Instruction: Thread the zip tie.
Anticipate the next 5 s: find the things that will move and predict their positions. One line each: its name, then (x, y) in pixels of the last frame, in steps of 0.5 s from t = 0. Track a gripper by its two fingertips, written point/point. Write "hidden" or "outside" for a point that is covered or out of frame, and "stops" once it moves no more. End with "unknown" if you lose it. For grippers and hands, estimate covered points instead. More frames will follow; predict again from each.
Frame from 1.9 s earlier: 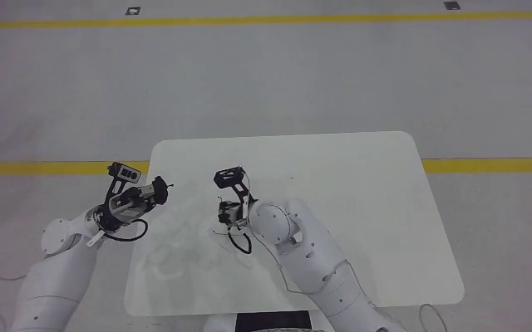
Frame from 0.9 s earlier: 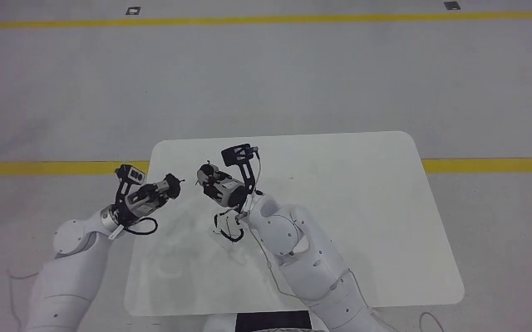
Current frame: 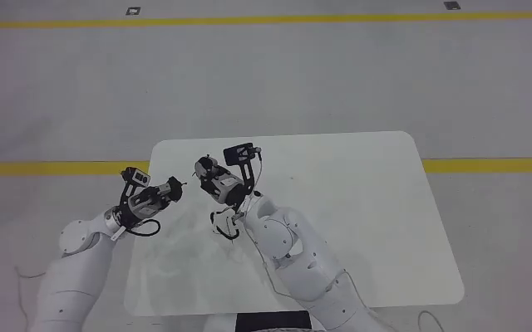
black zip tie: (200, 165) (194, 166) (194, 168) (193, 171) stops
robot's right gripper: (194, 164)/(194, 164) (188, 165)/(189, 165) (188, 167)/(188, 167) (187, 170)/(187, 170) stops

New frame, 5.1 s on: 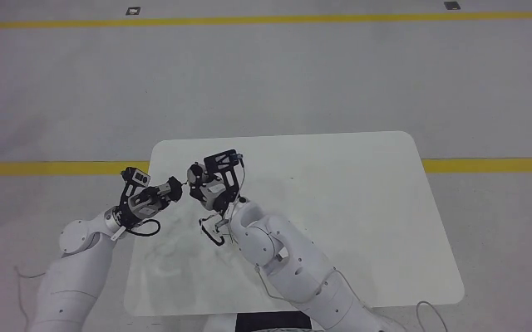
robot's right gripper: (186, 171)/(187, 171) (185, 174)/(185, 174) (190, 173)/(190, 173) (184, 175)/(185, 175) (186, 176)/(186, 175) (175, 178)/(199, 170) (182, 173)/(202, 166) (191, 170)/(192, 170) (187, 174)/(188, 174) (187, 171)/(188, 171) (184, 176)/(184, 176)

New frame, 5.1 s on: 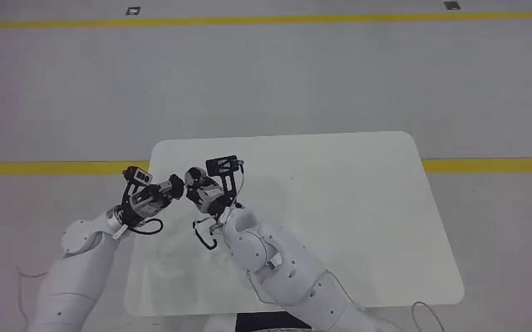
black zip tie: (176, 186) (178, 187) (178, 185) (176, 182) (165, 176) (163, 178) (165, 181) stops
black zip tie: (189, 178) (193, 174) (192, 173) (189, 168) (173, 160) (170, 161) (163, 158) (162, 158) (164, 159) (163, 159) (171, 170)
robot's left gripper: (182, 180)/(182, 180) (184, 181)/(183, 181) (184, 180)/(184, 180) (181, 177)/(181, 176) (171, 169)/(171, 169) (168, 173)/(168, 173) stops
robot's right gripper: (184, 173)/(185, 173) (188, 170)/(188, 170) (190, 168)/(190, 168) (184, 173)/(212, 165) (184, 183)/(219, 172) (189, 175)/(193, 187) (203, 165)/(188, 191) (195, 162)/(173, 192) (182, 165)/(170, 183) (177, 166)/(169, 177) (178, 172)/(178, 173)

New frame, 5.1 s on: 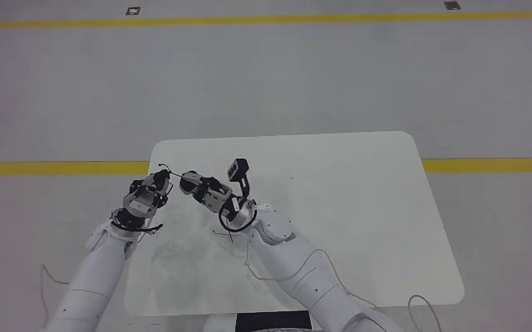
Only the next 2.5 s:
black zip tie: (168, 183) (168, 183) (170, 183) (173, 183) (175, 183) (183, 180)
black zip tie: (173, 173) (189, 177) (184, 178) (180, 180) (175, 182) (182, 180)
robot's left gripper: (166, 173)/(166, 172) (166, 173)/(166, 172) (166, 173)/(166, 172) (166, 173)/(166, 172) (176, 175)/(175, 175) (184, 173)/(184, 173)
robot's right gripper: (182, 173)/(182, 174) (199, 175)/(199, 175) (224, 159)/(221, 168) (238, 149)/(228, 171) (269, 134)/(253, 151) (275, 131)/(258, 148)

